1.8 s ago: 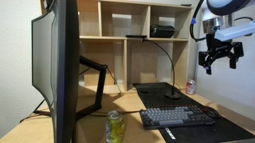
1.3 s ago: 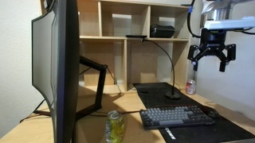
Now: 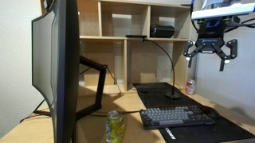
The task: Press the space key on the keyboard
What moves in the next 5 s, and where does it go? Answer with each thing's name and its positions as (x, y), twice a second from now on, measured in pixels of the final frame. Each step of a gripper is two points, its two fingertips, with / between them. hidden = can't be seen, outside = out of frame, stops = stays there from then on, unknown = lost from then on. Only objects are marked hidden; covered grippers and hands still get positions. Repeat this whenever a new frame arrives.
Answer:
black two-finger gripper: (189, 68)/(221, 71) (187, 66)/(214, 69) (186, 66)/(213, 69) (192, 81)/(215, 87) (197, 96)/(218, 105) (190, 109)/(206, 121) (176, 126)/(184, 140) (175, 123)/(182, 136) (170, 118)/(172, 128) (166, 114)/(165, 122) (167, 114)/(164, 121)

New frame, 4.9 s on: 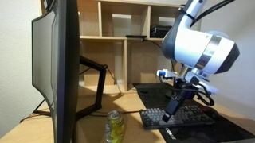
black two-finger gripper: (166, 114)/(165, 122) (171, 113)/(164, 119) (172, 112)/(161, 113) (172, 116)/(160, 116) (171, 120)/(159, 119) (172, 121)/(158, 120) (173, 123)/(158, 121) (174, 124)/(159, 121) (174, 123)/(158, 119) (176, 124)/(160, 121) (178, 126)/(162, 123)

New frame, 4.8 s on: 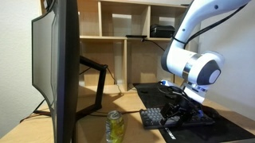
black two-finger gripper: (178, 127)/(162, 124) (176, 124)/(161, 122) (173, 119)/(158, 117) (171, 117)/(157, 115) (170, 118)/(156, 115) (170, 119)/(155, 115) (170, 123)/(154, 118) (169, 122)/(153, 115) (168, 121)/(152, 114) (168, 121)/(152, 112) (167, 121)/(151, 110)

